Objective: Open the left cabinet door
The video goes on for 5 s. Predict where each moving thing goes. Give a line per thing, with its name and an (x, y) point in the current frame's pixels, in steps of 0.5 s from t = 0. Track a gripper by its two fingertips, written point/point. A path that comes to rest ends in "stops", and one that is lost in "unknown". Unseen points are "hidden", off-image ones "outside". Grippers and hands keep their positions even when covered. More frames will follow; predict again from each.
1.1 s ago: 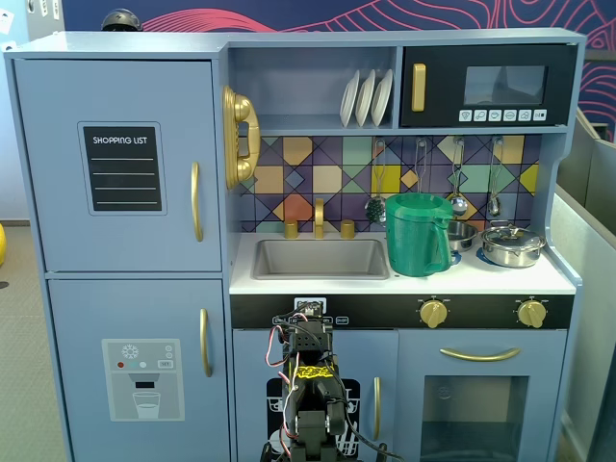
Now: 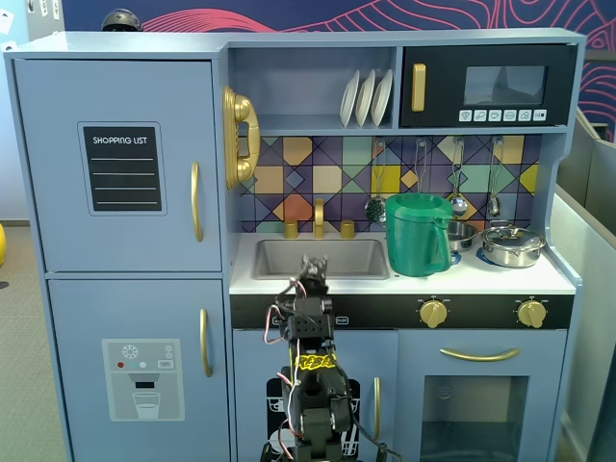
blue cabinet door with shopping list: (123, 169) (123, 169) (123, 169) (123, 169) (116, 174) (113, 177) (114, 177) (114, 177) (103, 181) (84, 188) (76, 189)
gripper: (310, 339)/(310, 339) (268, 250)/(265, 251) (226, 226)/(207, 235) (203, 210)/(186, 220) (156, 220)/(143, 233) (150, 226)/(138, 239) (201, 221)/(188, 232) (255, 226)/(242, 232) (199, 243)/(189, 252) (141, 266)/(133, 277) (123, 260)/(116, 271)

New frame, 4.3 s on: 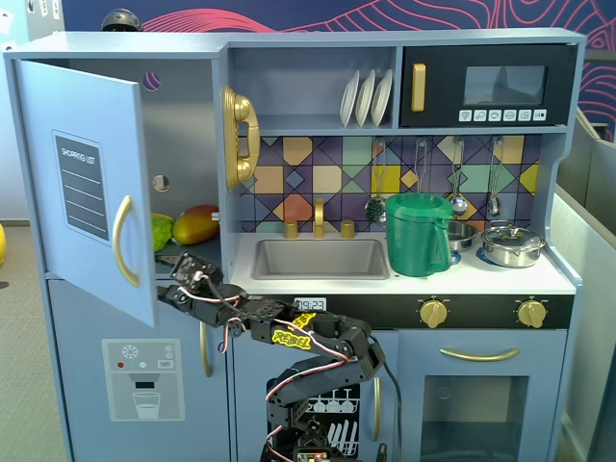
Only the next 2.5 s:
blue cabinet door with shopping list: (87, 188) (79, 189) (71, 190) stops
gripper: (150, 262)/(142, 273) (134, 262)/(127, 273) (197, 237)/(190, 243) (331, 361)/(325, 361) (325, 404)/(319, 402) (321, 401)/(317, 400)

